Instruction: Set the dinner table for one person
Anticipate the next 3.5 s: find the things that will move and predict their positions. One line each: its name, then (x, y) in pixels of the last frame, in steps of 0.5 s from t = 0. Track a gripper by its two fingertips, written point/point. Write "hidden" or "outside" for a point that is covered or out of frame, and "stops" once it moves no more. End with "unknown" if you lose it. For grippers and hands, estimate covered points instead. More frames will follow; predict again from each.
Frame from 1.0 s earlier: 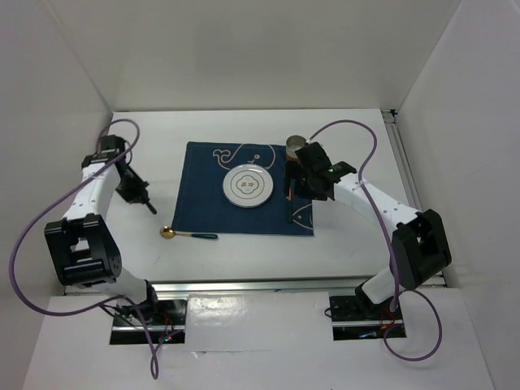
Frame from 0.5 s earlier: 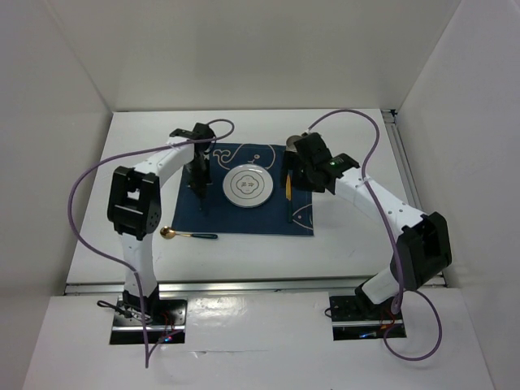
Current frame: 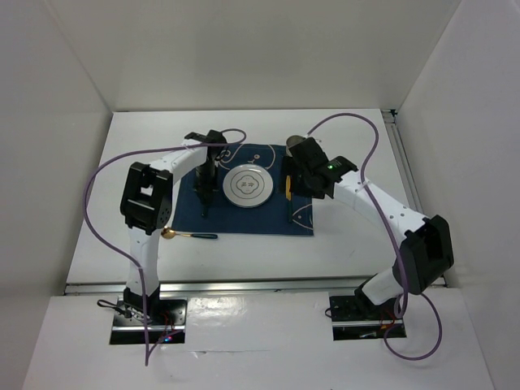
gold spoon with dark handle: (188, 234) (188, 234) (188, 234) (189, 234) (191, 233) (212, 229) (277, 193) (279, 194)
robot's left gripper: (206, 202)/(206, 202) (191, 194)/(211, 195) (155, 185)/(178, 177) (147, 195)/(169, 184) (138, 190)/(159, 177) (133, 183)/(156, 169) (138, 185)/(160, 170) (138, 189)/(161, 176)
robot's right gripper: (281, 190)/(306, 194) (274, 195)/(299, 195) (204, 239)/(220, 224) (194, 237)/(203, 227) (195, 248)/(199, 242) (213, 246)/(216, 243) (276, 205)/(280, 205) (280, 205)/(284, 206)

